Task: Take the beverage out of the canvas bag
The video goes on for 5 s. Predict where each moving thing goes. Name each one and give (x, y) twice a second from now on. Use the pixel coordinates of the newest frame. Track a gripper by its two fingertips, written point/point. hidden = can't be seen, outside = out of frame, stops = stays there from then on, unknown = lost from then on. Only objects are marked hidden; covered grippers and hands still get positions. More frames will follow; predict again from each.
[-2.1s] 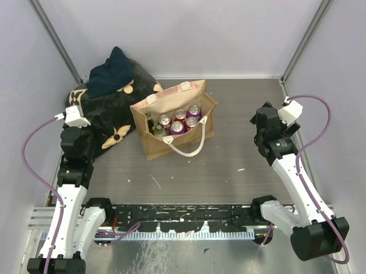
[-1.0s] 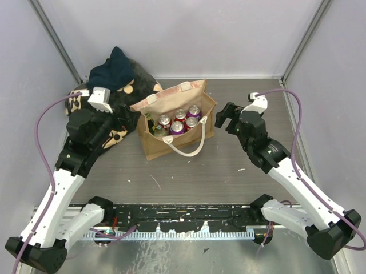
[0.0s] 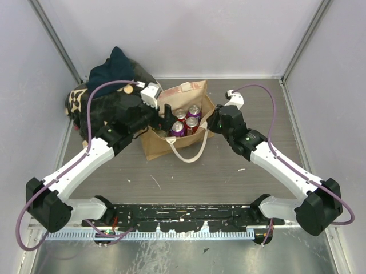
tan canvas bag: (174, 122) (175, 126) (174, 132) (173, 124) (173, 124) (173, 124) stops
robot's left gripper: (160, 110)/(177, 117) (181, 117)/(197, 127) (180, 121)/(196, 131) (177, 128)/(192, 140) (178, 132)/(193, 145) (177, 130)/(193, 142) (173, 117)/(191, 125) (176, 112)/(194, 118) (182, 121)/(199, 126) (183, 122)/(200, 127) (185, 121)/(201, 126)
robot's right gripper: (209, 119)/(212, 120) (211, 137)/(211, 137) (212, 147)/(212, 147) (210, 136)/(220, 138) (199, 137)/(213, 139) (199, 148)/(200, 148) (204, 152)/(206, 153) stops

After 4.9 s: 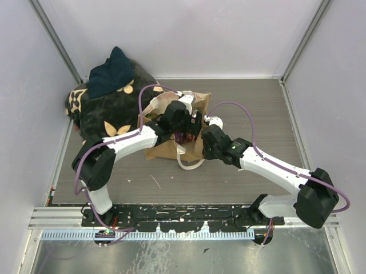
robot's left gripper: (185, 121)/(201, 127) (183, 122)/(199, 128) (180, 122)/(197, 127) (184, 120)/(198, 125) (186, 121)/(200, 125) (185, 120)/(199, 124) (187, 121)/(202, 127) (187, 122)/(202, 129) (187, 127)/(199, 133) (182, 129)/(194, 136) (178, 118)/(191, 125)

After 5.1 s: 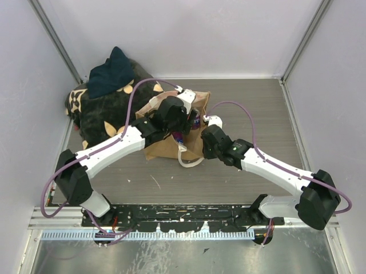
red cola can: hidden hidden (218, 97) (230, 128) (227, 151) stops
robot's left gripper: (178, 116)/(191, 123) (180, 98)/(194, 106) (206, 85)/(219, 97) (222, 118)/(232, 130) (228, 144)/(235, 157) (224, 143)/(233, 159) (225, 123)/(236, 141) (183, 111)/(192, 119) (139, 115)/(163, 120) (137, 120)/(160, 121) (141, 124)/(162, 124)
robot's right gripper: (204, 151)/(206, 151) (203, 138)/(220, 136) (252, 114)/(271, 122) (271, 109)/(289, 122) (271, 108)/(289, 121) (267, 109)/(284, 121) (267, 103)/(286, 114) (234, 91)/(239, 91) (189, 123)/(195, 121) (180, 146)/(186, 142) (180, 149)/(186, 145)

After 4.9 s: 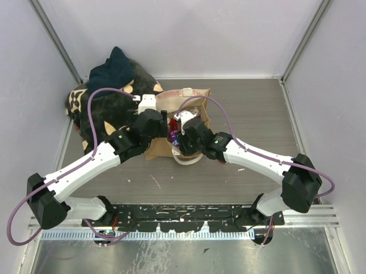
robot's left gripper: (141, 123)/(162, 124) (152, 127)/(158, 127) (152, 140)/(156, 140) (156, 143)/(157, 143) (152, 146)/(154, 146) (150, 145)/(153, 145) (150, 144)/(153, 144) (149, 142)/(152, 143) stops
robot's right gripper: (180, 148)/(186, 145) (181, 148)/(187, 144) (181, 138)/(195, 133) (178, 140)/(192, 135) (171, 147)/(185, 141) (169, 150)/(184, 144) (175, 152)/(186, 147) (181, 144)/(194, 137) (182, 139)/(195, 133) (177, 125)/(191, 119) (182, 108)/(199, 102)

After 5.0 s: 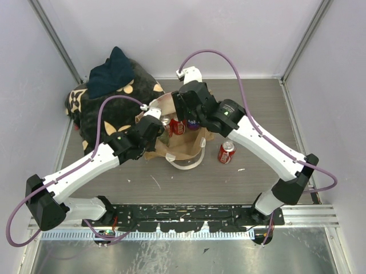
purple soda can: hidden hidden hidden (238, 130) hidden hidden (242, 141) stops
robot's right gripper: (180, 109)/(197, 103) (215, 89)/(235, 88) (234, 94)/(252, 96) (235, 118)/(250, 121) (235, 130)/(249, 134) (237, 132)/(251, 138) (237, 122)/(256, 130) (210, 81)/(230, 83) (191, 107)/(191, 107) (190, 117)/(196, 116) (194, 111)/(207, 110)

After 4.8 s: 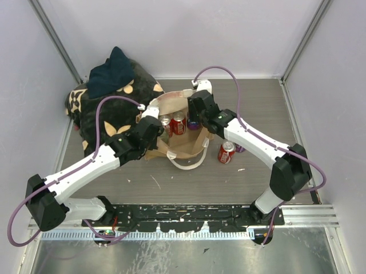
purple soda can: (194, 119) (194, 119) (194, 119) (194, 119) (194, 119) (194, 119) (196, 120) (194, 117) (200, 119) (216, 138) (222, 161)
robot's right gripper: (193, 113)/(205, 111) (188, 115)/(202, 112) (189, 113)/(204, 112) (189, 115)/(204, 114) (189, 114)/(204, 113) (190, 114)/(204, 114) (192, 116)/(206, 114) (190, 110)/(205, 107) (188, 112)/(206, 106) (222, 133)/(240, 131) (215, 158)/(231, 155)

